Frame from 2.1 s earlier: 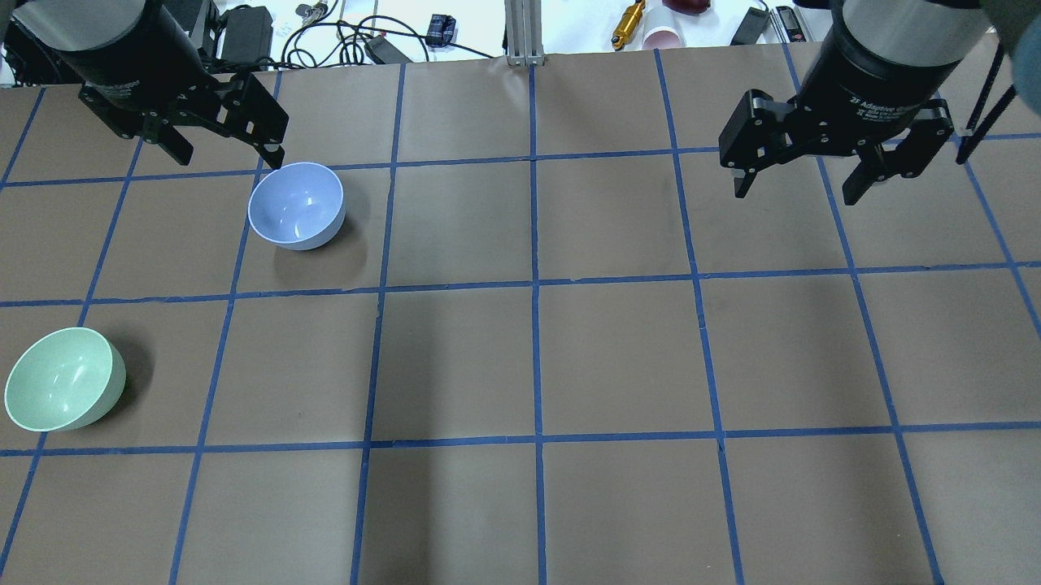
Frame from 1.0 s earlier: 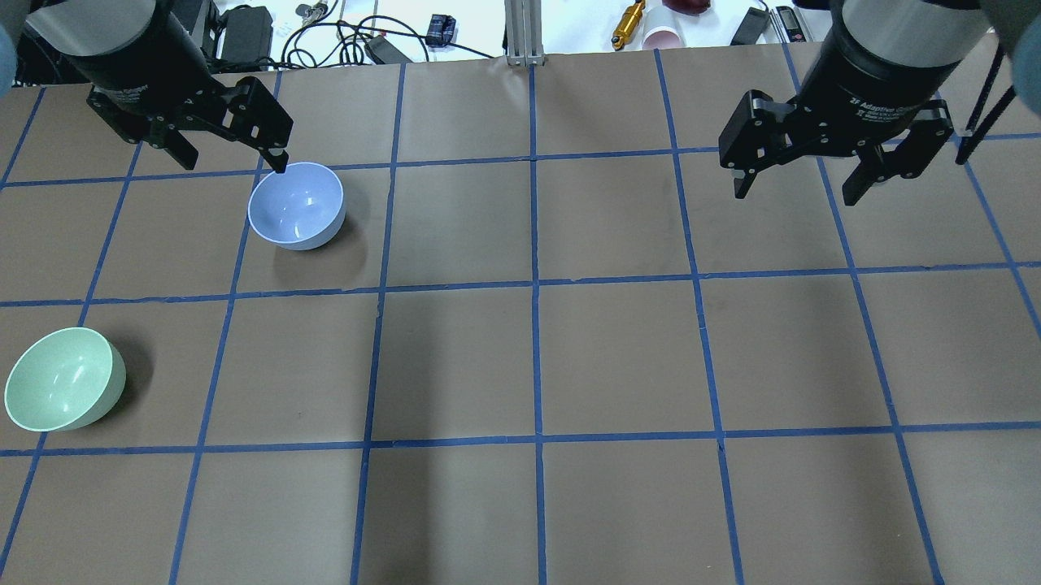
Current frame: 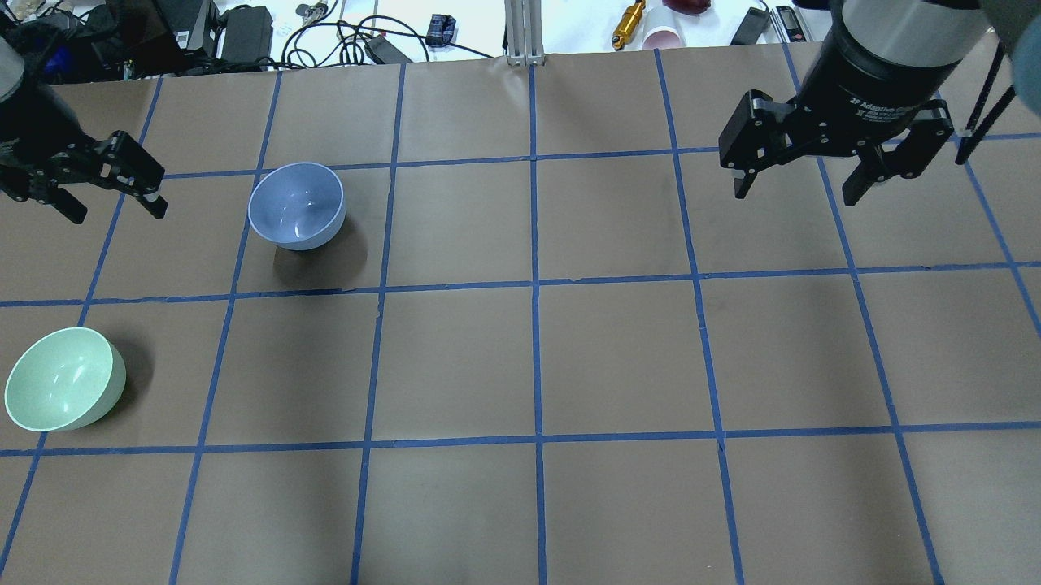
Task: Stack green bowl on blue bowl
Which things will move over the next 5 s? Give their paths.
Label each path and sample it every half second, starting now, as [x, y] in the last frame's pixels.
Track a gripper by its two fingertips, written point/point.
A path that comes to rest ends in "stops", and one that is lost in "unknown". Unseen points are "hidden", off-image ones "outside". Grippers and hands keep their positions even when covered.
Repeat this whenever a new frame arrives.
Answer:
green bowl: [65, 379] [65, 379] [65, 379] [65, 379] [65, 379] [65, 379] [65, 379] [66, 381] [70, 382] [65, 363] [61, 319]
robot's left gripper: [84, 218]/[159, 213] outside/[64, 249] outside/[14, 298] outside/[14, 350] outside/[35, 373] [11, 393]/[55, 391] [25, 399]/[65, 397] [47, 399]/[61, 399] [56, 392]/[60, 392] [50, 379]/[54, 379] [36, 333]/[39, 333]

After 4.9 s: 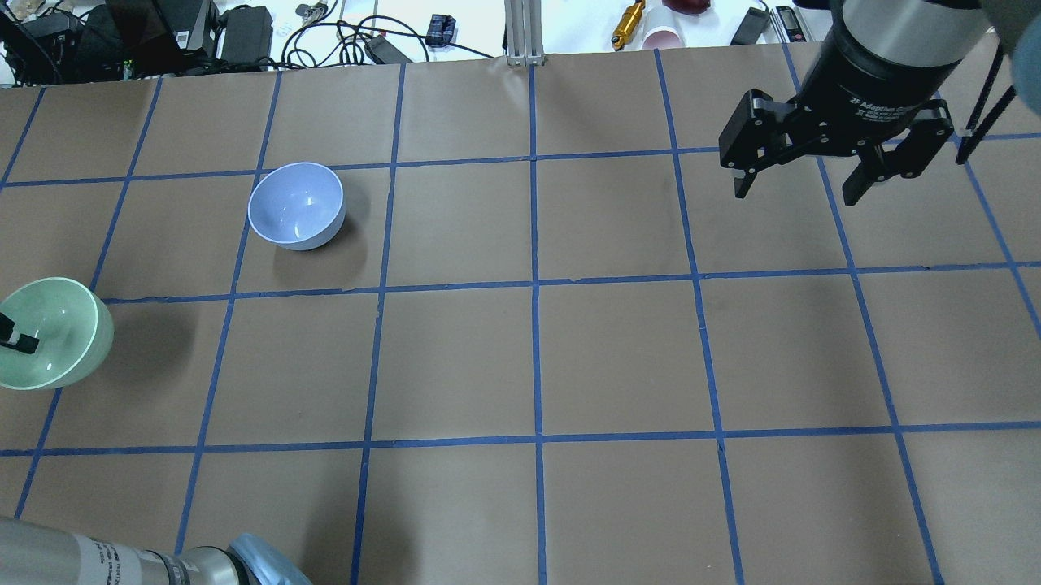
green bowl: [50, 333] [100, 267] [159, 204] [208, 166] [242, 154] [254, 158] [260, 165] [267, 172] [274, 178] [285, 191] [291, 200]
robot's left gripper: [35, 348]/[38, 347] [76, 281]/[79, 281] [140, 226]/[144, 224] [182, 193]/[186, 191] [216, 183]/[220, 181] [221, 187]/[226, 185] [230, 197]/[234, 195] [241, 202]/[245, 200] [245, 205]/[249, 203] [237, 208]/[255, 201] [209, 196]/[264, 177]

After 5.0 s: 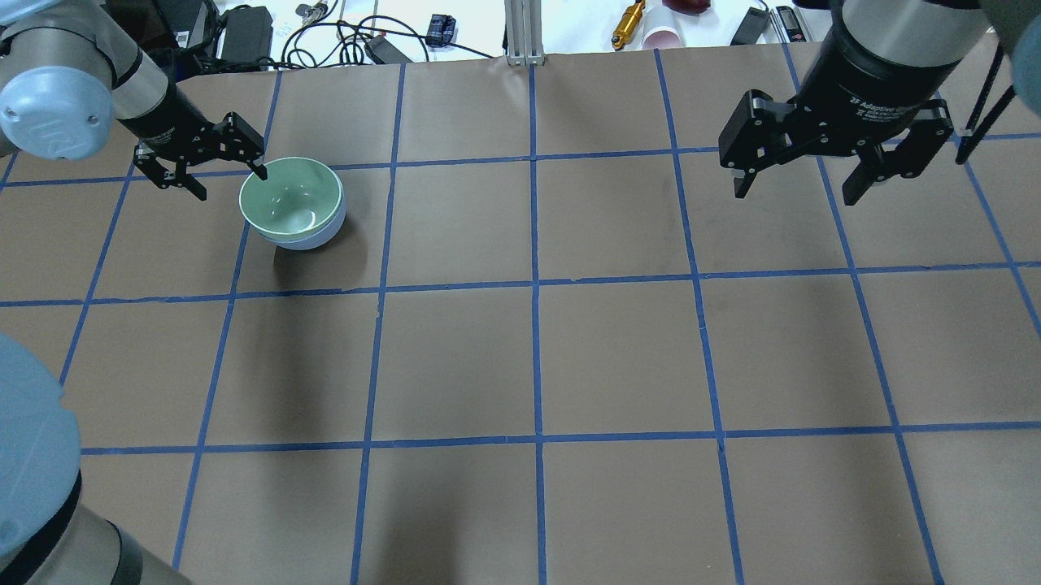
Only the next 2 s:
robot's left gripper: [209, 195]/[264, 176] [229, 173]/[297, 163] [227, 181]/[307, 177] [229, 185]/[313, 182] [245, 183]/[329, 183]

